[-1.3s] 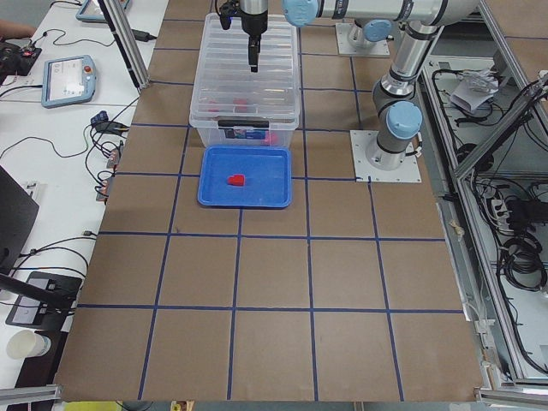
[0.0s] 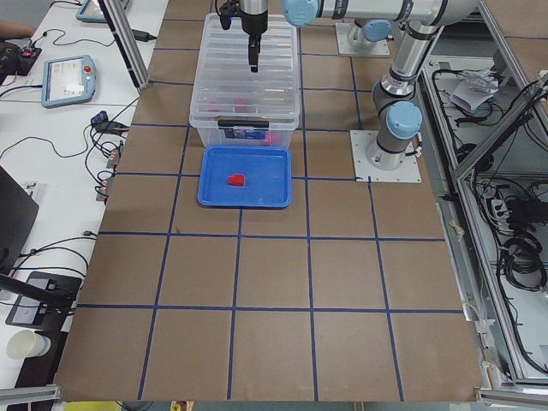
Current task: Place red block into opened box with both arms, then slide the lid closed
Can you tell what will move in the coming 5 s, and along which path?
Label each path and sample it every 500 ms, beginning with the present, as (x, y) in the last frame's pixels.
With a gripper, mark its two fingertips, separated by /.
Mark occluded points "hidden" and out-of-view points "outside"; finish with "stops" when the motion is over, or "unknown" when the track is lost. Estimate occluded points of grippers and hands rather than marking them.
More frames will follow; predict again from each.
clear ribbed box lid: (247, 68) (247, 66) (247, 64) (248, 61) (249, 50) (250, 43) (250, 38) stops
robot's left gripper: (254, 73)/(257, 55) (254, 73)/(256, 55) (254, 73)/(256, 56) (253, 76)/(255, 59) (252, 74)/(254, 56) (248, 72)/(251, 55) (241, 67)/(244, 50) (237, 78)/(239, 59) (223, 122)/(225, 102) (220, 172)/(224, 150) (231, 193)/(235, 172)
robot's right gripper: outside (256, 9)/outside (255, 21)/(255, 8) (254, 17)/(254, 3) (255, 9)/outside (257, 3)/outside outside outside outside outside outside

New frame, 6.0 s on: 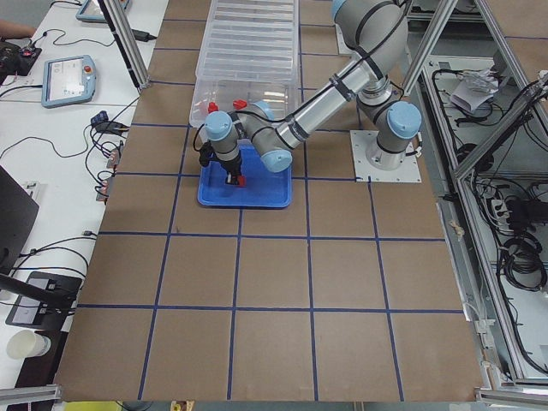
red block: (236, 180) (233, 145) (230, 111) (234, 107) (237, 104) (240, 104) (241, 111) hidden hidden hidden hidden
robot's left gripper: (237, 185)/(239, 176) (235, 168)/(237, 161) (231, 115)/(233, 108) (241, 91)/(243, 85) (241, 99)/(241, 93) (241, 108)/(242, 102) (242, 115)/(243, 108) (243, 119)/(243, 112) (242, 124)/(243, 117) (239, 126)/(240, 115) (233, 113)/(234, 96)

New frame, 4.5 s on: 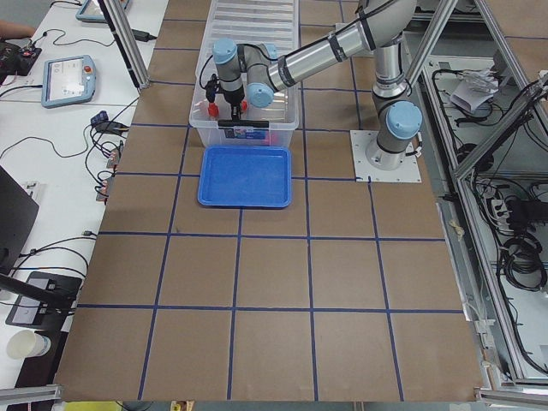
clear ribbed box lid: (251, 35) (251, 35) (251, 35) (251, 35) (251, 35) (251, 35) (250, 43) (248, 54) (247, 61) (247, 63) (247, 66)
robot's left gripper: (239, 126)/(240, 115) (233, 113)/(234, 96) (237, 91)/(237, 73) (244, 67)/(245, 50) (251, 66)/(252, 48) stops
robot's right gripper: outside outside outside outside outside outside outside (265, 7)/outside (263, 18)/(263, 7) (260, 13)/(260, 2) outside

